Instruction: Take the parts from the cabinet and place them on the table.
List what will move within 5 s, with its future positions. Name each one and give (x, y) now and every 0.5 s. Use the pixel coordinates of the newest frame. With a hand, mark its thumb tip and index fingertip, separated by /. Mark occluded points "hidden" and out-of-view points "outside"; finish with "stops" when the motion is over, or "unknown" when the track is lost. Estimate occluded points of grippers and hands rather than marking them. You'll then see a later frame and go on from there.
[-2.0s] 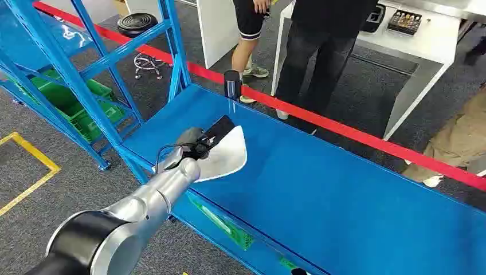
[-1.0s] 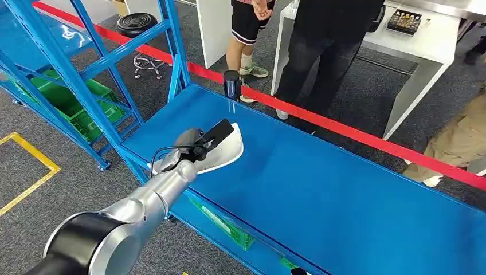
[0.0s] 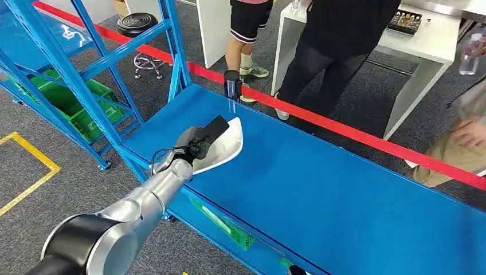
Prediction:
white plastic mirror cover: (206, 148) (243, 155) (273, 172) (288, 189) (296, 201) (300, 207) stops
left robot hand: (213, 141)/(210, 130) (248, 145)/(248, 136) (277, 158)/(278, 150) (292, 172)/(295, 164) (300, 182)/(305, 174) (304, 186)/(310, 178) stops

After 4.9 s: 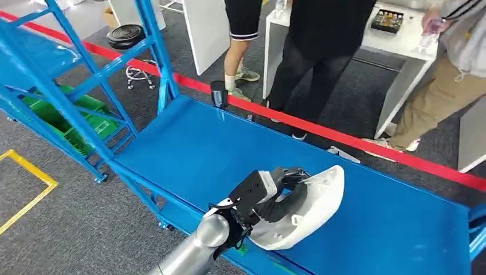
white plastic mirror cover: (300, 210) (297, 208) (301, 209) (309, 220) (313, 227) (314, 228) (317, 229) (317, 229) (316, 231) (317, 233) (317, 236)
left robot hand: (305, 185)/(311, 177) (301, 184)/(307, 176) (306, 184)/(311, 177) (314, 194)/(320, 187) (319, 201)/(326, 194) (320, 203)/(327, 196) (322, 203)/(330, 197) (322, 204)/(330, 197) (321, 206)/(329, 199) (321, 208)/(329, 201) (321, 210)/(330, 204)

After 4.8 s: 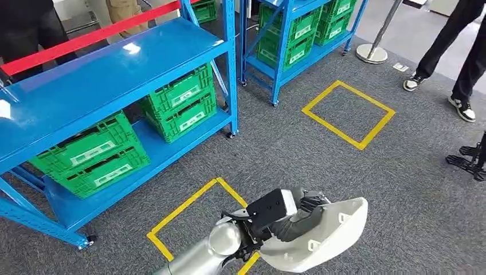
white plastic mirror cover: (317, 235) (316, 238) (317, 243) (320, 248) (324, 250) (326, 252) (327, 254) (328, 255) (329, 262) stops
left robot hand: (321, 209)/(330, 203) (321, 212)/(330, 206) (322, 216)/(331, 210) (325, 222)/(334, 218) (330, 225)/(339, 220) (332, 227)/(342, 223) (334, 230)/(343, 226) (336, 230)/(345, 226) (336, 240)/(345, 236) (334, 242)/(342, 237) (335, 245)/(344, 241)

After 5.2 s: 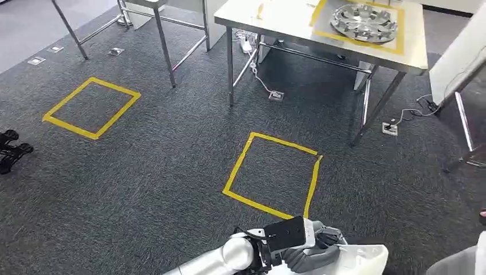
white plastic mirror cover: (329, 266) (338, 268) (347, 270) (357, 271) (356, 272) (363, 271) (362, 271) (363, 272) (365, 272) (366, 273) (355, 273)
left robot hand: (338, 248)/(346, 244) (345, 252)/(354, 247) (352, 256)/(361, 251) (358, 258)/(367, 253) (355, 259)/(364, 255) (361, 254)/(371, 250) (360, 257)/(369, 253) (359, 259)/(368, 254) (360, 261)/(368, 256) (363, 261)/(372, 257) (354, 264)/(362, 259)

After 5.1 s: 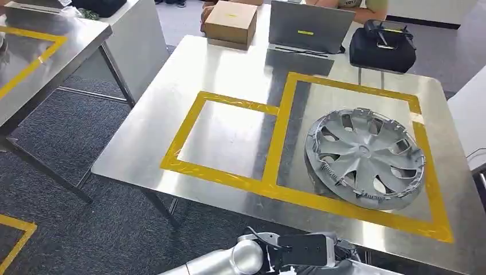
white plastic mirror cover: (352, 273) (343, 267) (322, 216) (286, 175) (248, 150) (226, 142) (228, 140) stops
left robot hand: (352, 264)/(360, 260) (346, 252)/(355, 246) (332, 192)/(339, 182) (298, 158)/(308, 147) (257, 134)/(266, 120) (235, 125)/(242, 110) (238, 131)/(248, 103) (236, 140)/(247, 100) (254, 146)/(253, 104) (264, 145)/(256, 105) (266, 143)/(261, 107)

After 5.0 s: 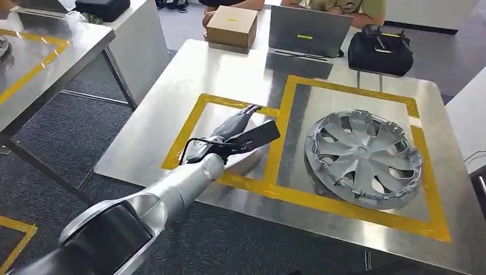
white plastic mirror cover: (229, 140) (215, 135) (233, 124) (245, 109) (281, 96) (330, 88) (386, 93) hidden hidden hidden hidden
left robot hand: (266, 143)/(261, 107) (260, 144)/(261, 109) (267, 147)/(270, 114) (270, 146)/(273, 115) (272, 147)/(277, 116) (273, 146)/(278, 115) (275, 145)/(281, 114) (277, 146)/(283, 115) (278, 148)/(284, 116) (278, 149)/(283, 118) (273, 150)/(277, 119)

